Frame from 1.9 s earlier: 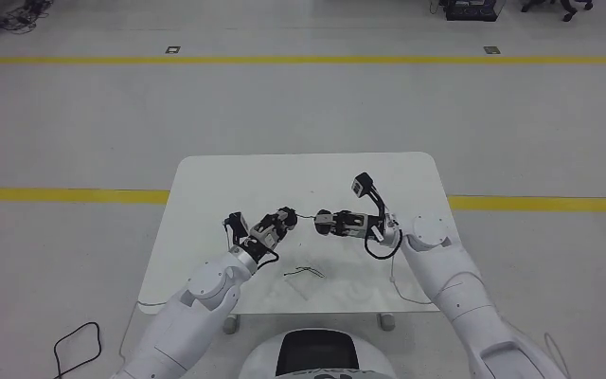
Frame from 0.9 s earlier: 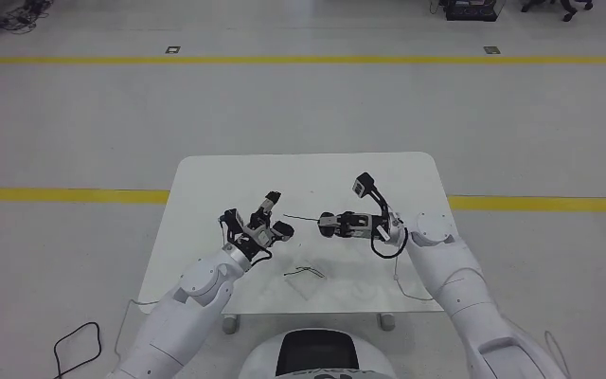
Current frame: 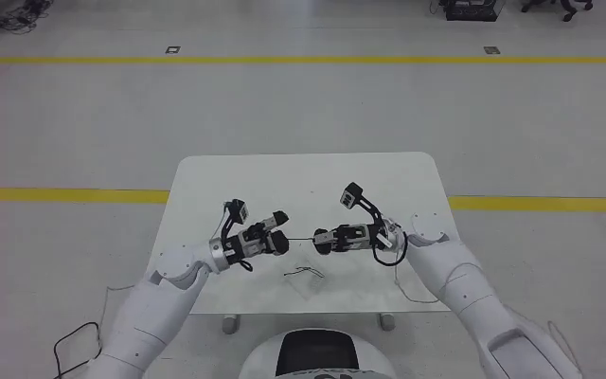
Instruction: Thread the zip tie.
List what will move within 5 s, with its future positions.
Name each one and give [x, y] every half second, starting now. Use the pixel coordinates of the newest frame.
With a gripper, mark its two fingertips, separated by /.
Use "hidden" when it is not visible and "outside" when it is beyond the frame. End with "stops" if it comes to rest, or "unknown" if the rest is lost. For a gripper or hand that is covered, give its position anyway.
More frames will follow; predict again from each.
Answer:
robot's left gripper: [286, 242]/[283, 215] [283, 247]/[277, 217] [284, 247]/[275, 221] [287, 248]/[278, 220] [293, 249]/[285, 221] [297, 250]/[291, 223] [298, 251]/[291, 224] [302, 245]/[299, 232] [304, 247]/[302, 237] [305, 249]/[305, 243] [306, 251]/[305, 245]

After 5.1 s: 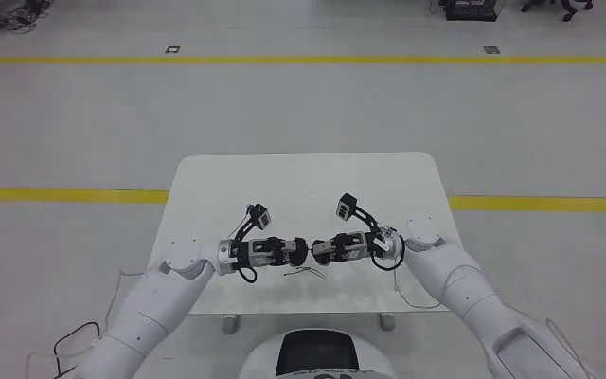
black zip tie: [297, 250] [296, 250] [295, 250] [294, 250] [294, 250] [293, 250] [280, 244] [257, 232] [245, 225] stops
robot's left gripper: [306, 251]/[306, 245] [307, 251]/[307, 247] [307, 250]/[307, 249] [307, 250]/[307, 249] [307, 250]/[307, 248] [307, 250]/[307, 250] [302, 244]/[302, 244] [277, 227]/[277, 226] [256, 221]/[256, 221] stops
robot's right gripper: [311, 252]/[311, 253] [311, 252]/[311, 253] [310, 252]/[310, 252] [309, 254]/[309, 254] [309, 254]/[309, 255] [310, 252]/[310, 252] [324, 235]/[318, 260] [326, 233]/[319, 260] [325, 234]/[318, 260] [310, 259]/[324, 259] [308, 268]/[330, 249]

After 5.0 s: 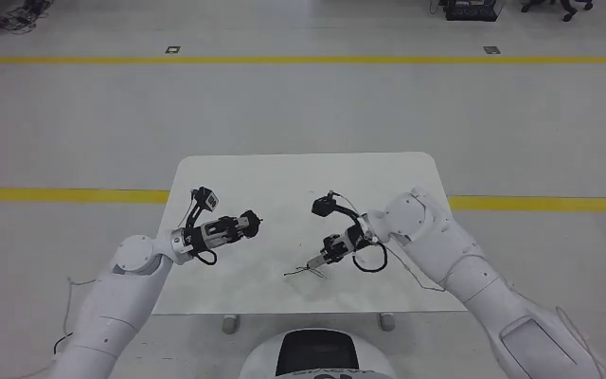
robot's right gripper: [308, 268]/[330, 249] [309, 280]/[331, 251] [307, 288]/[325, 246] [307, 292]/[321, 247] [301, 288]/[314, 241] [302, 288]/[312, 240] [304, 284]/[309, 235] [305, 287]/[307, 238] [303, 282]/[303, 247] [301, 280]/[302, 254] [299, 277]/[299, 258]

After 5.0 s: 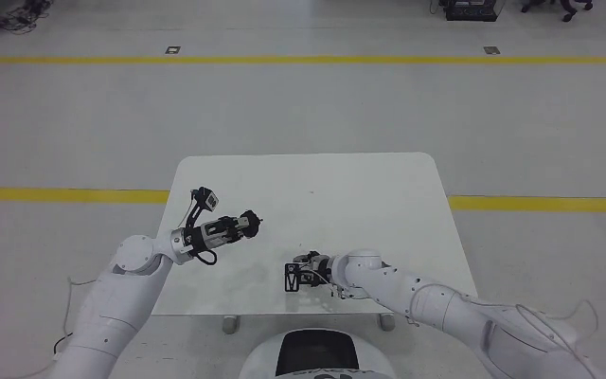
black zip tie: [301, 272] [299, 273] [299, 273] hidden hidden hidden hidden hidden hidden hidden [315, 249]
robot's right gripper: [299, 277]/[299, 258] [298, 274]/[298, 255] [297, 274]/[297, 259] [294, 275]/[294, 263] [292, 276]/[292, 263] [291, 271]/[291, 268] [291, 267]/[291, 267] [294, 267]/[294, 266] [293, 266]/[293, 266] [301, 256]/[301, 255] [302, 252]/[303, 251]

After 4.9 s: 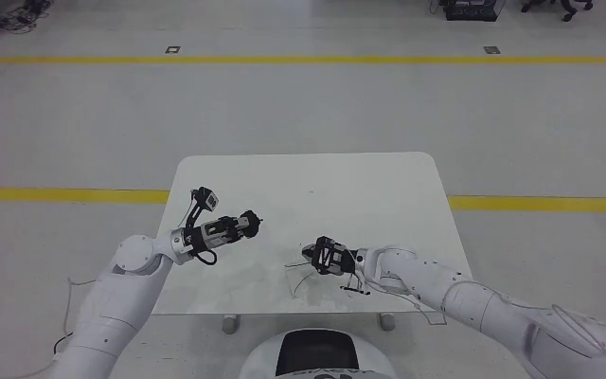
black zip tie: [245, 224] [245, 224] [246, 224] [251, 228] [256, 232] [261, 232] [261, 229] [262, 227] [264, 234] [265, 237] [266, 239]
black zip tie: [315, 250] [315, 245] [315, 240] [315, 235] [315, 231] [315, 228] [315, 228] [316, 227] [310, 226] [306, 227] [303, 228]
robot's left gripper: [258, 220]/[258, 219] [258, 220]/[258, 219] [264, 223]/[264, 223] [270, 238]/[270, 238] [271, 232]/[271, 232] [271, 227]/[271, 226] [272, 221]/[272, 221] [271, 219]/[271, 219] [274, 228]/[274, 228] stops
robot's right gripper: [302, 254]/[302, 253] [303, 246]/[304, 245] [302, 245]/[302, 244] [301, 237]/[301, 237] [302, 233]/[302, 233] [302, 233]/[302, 232] [302, 233]/[302, 232] [302, 233]/[302, 232] [297, 230]/[298, 229] [294, 231]/[295, 231] [289, 233]/[290, 232]

